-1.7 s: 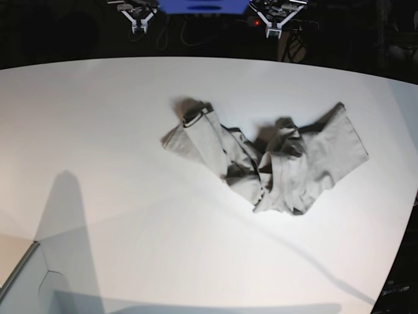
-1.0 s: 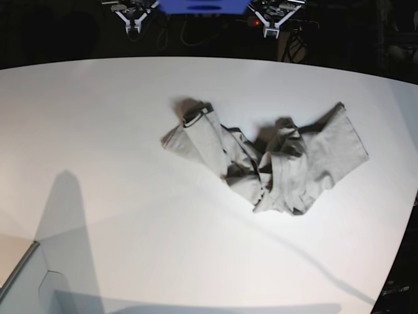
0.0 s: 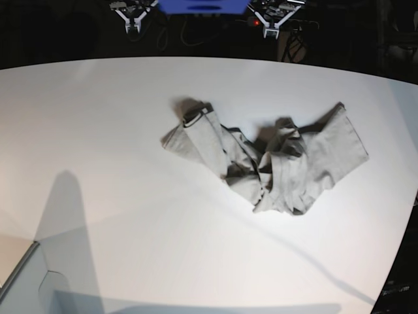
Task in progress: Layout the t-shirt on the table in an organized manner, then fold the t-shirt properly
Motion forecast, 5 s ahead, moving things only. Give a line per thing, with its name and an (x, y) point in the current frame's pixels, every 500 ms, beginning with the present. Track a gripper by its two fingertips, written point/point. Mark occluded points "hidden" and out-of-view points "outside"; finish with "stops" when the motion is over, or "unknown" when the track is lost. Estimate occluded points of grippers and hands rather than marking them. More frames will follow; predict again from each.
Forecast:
light grey t-shirt: (271, 159) (271, 159) (271, 159) (271, 159) (271, 159) (271, 159) (271, 159) (271, 159) (271, 160) (267, 192) (252, 230)
robot's left gripper: (266, 7)/(266, 7) (268, 3)/(268, 3) outside (292, 38)/(292, 38) (310, 93)/(290, 90) (382, 145)/(368, 153) (376, 106)/(360, 125) (370, 113)/(355, 131) (349, 136)/(348, 137) (355, 266)/(354, 267) outside
robot's right gripper: (141, 0)/(140, 0) outside outside (82, 27)/(82, 27) (73, 76)/(72, 76) (112, 88)/(93, 90) (117, 120)/(93, 123) (194, 146)/(166, 156) (187, 138)/(160, 148) (139, 141)/(113, 147) (91, 143)/(66, 143)

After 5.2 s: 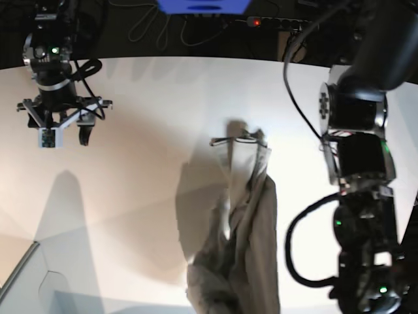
light grey t-shirt: (243, 242) (286, 232) (312, 255) (250, 228) (212, 211) (212, 211) (212, 211) (217, 207) (226, 200) (234, 198) (231, 202)
robot's left gripper: outside outside outside (119, 292)/(97, 284) (286, 251)/(262, 258) (328, 176)/(315, 192) (328, 186)/(320, 197) (341, 202)/(341, 202) (356, 152)/(356, 152) (360, 148)/(360, 148) (372, 178)/(372, 179)
robot's right gripper: (86, 142)/(61, 142) (85, 143)/(60, 143) (85, 143)/(60, 142) (85, 143)/(60, 143) (86, 143)/(61, 143) (90, 149)/(65, 148) (90, 145)/(65, 145) (97, 145)/(73, 146) (133, 140)/(112, 143) (128, 150)/(124, 151) (104, 160)/(102, 161)

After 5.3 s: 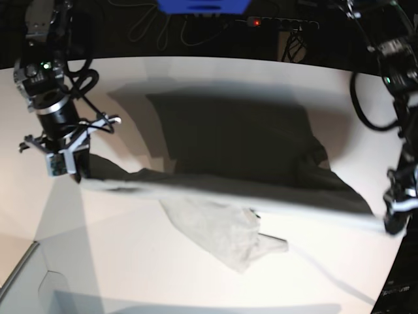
light grey t-shirt: (229, 204) (212, 247) (200, 279) (204, 269) (219, 240) (242, 198) (242, 210) (233, 226) (230, 217) (225, 203) (225, 203)
robot's left gripper: (391, 228)/(391, 228) outside outside outside (365, 195)/(365, 195) outside outside outside (372, 283)/(363, 290) (377, 229)/(357, 247) (382, 150)/(366, 170)
robot's right gripper: (87, 174)/(85, 175) (76, 304)/(74, 305) outside outside (105, 178)/(103, 179) (78, 157)/(75, 158) (27, 254)/(25, 254) outside (112, 295)/(104, 294) (107, 256)/(88, 256) (107, 170)/(87, 173)

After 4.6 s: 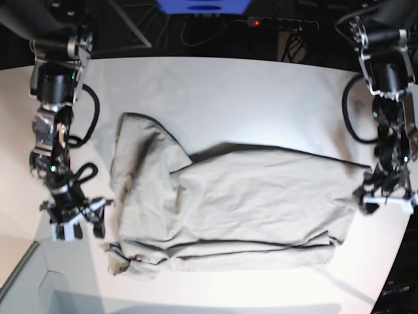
light grey t-shirt: (225, 203) (225, 203) (226, 202) (234, 194) (233, 203) (228, 228) (217, 285) (197, 293) (193, 260) (206, 200) (206, 205)
robot's left gripper: (384, 197)/(364, 215) (380, 156)/(365, 176) (370, 172)/(367, 176) (387, 170)/(386, 171) (386, 172)/(385, 173) (390, 260)/(389, 260) outside outside (364, 265)/(363, 265) (385, 173)/(384, 174) (377, 170)/(376, 171)
robot's right gripper: (103, 238)/(84, 239) (110, 156)/(90, 159) (107, 121)/(87, 124) (140, 122)/(117, 126) (144, 123)/(140, 124) (89, 222)/(87, 222) outside outside (68, 240)/(67, 240) (80, 177)/(78, 178) (107, 187)/(98, 191)

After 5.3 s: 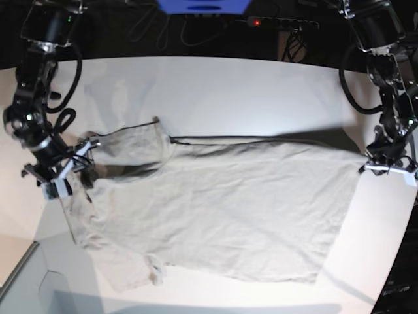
light grey t-shirt: (206, 205) (206, 205) (206, 205) (206, 205) (204, 198) (202, 183) (201, 167) (201, 164) (199, 173) (199, 195) (200, 196)
robot's left gripper: (377, 170)/(377, 171) (377, 170)/(376, 171) (377, 162)/(376, 163) (377, 163)/(376, 164) (379, 164)/(378, 164) (378, 125)/(377, 126) (368, 117)/(367, 117) (369, 100)/(369, 101) (376, 125)/(375, 126) (383, 179)/(382, 180) (368, 183)/(367, 184)
robot's right gripper: (91, 186)/(73, 192) (109, 144)/(92, 148) (99, 152)/(83, 155) (100, 144)/(91, 145) (86, 132)/(85, 132) (83, 72)/(82, 72) (81, 42)/(80, 42) (79, 44)/(78, 44) (56, 91)/(55, 91) (59, 158)/(58, 158) (79, 185)/(78, 185)

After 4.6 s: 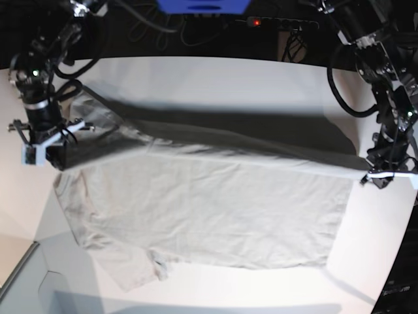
light grey t-shirt: (199, 196) (200, 196) (201, 197) (201, 197) (201, 197) (201, 197) (201, 197) (201, 196) (205, 196) (207, 185) (205, 166)
robot's left gripper: (382, 182)/(381, 183) (366, 185)/(365, 185) (365, 190)/(364, 191) (368, 187)/(352, 201) (370, 153)/(349, 170) (367, 146)/(353, 159) (360, 151)/(359, 151) (360, 151)/(360, 151) (372, 152)/(372, 153) (387, 168)/(386, 169) (381, 125)/(381, 125)
robot's right gripper: (61, 165)/(60, 165) (78, 190)/(77, 190) (85, 197)/(84, 197) (90, 197)/(79, 198) (85, 164)/(70, 166) (82, 143)/(66, 144) (79, 129)/(63, 130) (87, 115)/(73, 115) (58, 130)/(57, 130) (54, 135)/(52, 135) (71, 74)/(70, 75)

